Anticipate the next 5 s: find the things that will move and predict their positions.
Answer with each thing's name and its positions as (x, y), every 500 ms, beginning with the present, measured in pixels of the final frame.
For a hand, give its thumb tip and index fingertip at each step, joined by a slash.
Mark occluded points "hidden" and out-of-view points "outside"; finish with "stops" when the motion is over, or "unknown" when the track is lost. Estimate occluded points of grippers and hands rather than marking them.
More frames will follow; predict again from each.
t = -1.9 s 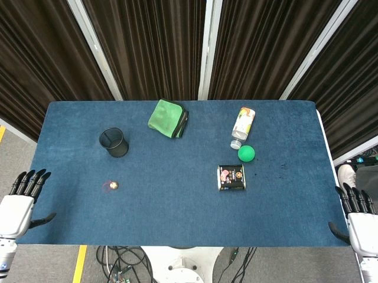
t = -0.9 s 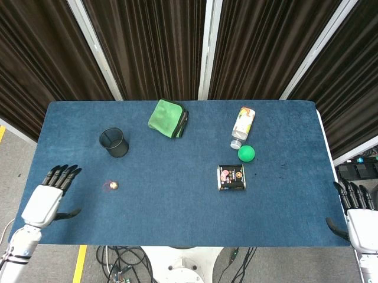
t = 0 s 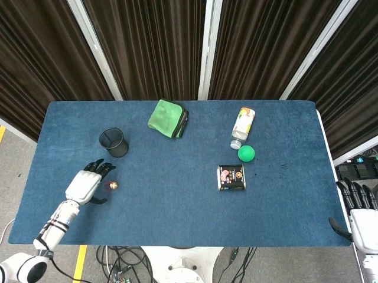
small gold bell with red string: (113, 185) (113, 185) (113, 185) (113, 185) (113, 185) (113, 185) (113, 185) (113, 185) (113, 185) (112, 183) (112, 175)
left robot hand: (108, 199)/(116, 167) (108, 195)/(112, 172) (110, 190)/(113, 175) (112, 189)/(114, 177) (112, 187)/(114, 179) (113, 186)/(113, 181) (113, 186)/(112, 181) (113, 186)/(112, 182) (112, 186)/(112, 183) (112, 185)/(110, 182) (110, 176)/(109, 173)

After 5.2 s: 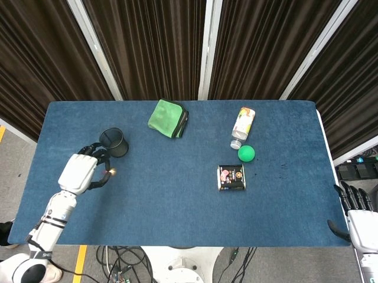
small gold bell with red string: (112, 172) (121, 176) (112, 176) (115, 177) (117, 178) (118, 179) (115, 181) (119, 187) (123, 187) stops
left robot hand: (109, 173)/(108, 170) (119, 178)/(117, 175) (111, 177)/(109, 175) (114, 178)/(112, 176) (116, 179)/(114, 177) (115, 180)/(113, 178) (114, 182)/(112, 180) (118, 188)/(116, 186) (124, 188)/(122, 185) (123, 188)/(122, 184) (120, 189)/(122, 176)

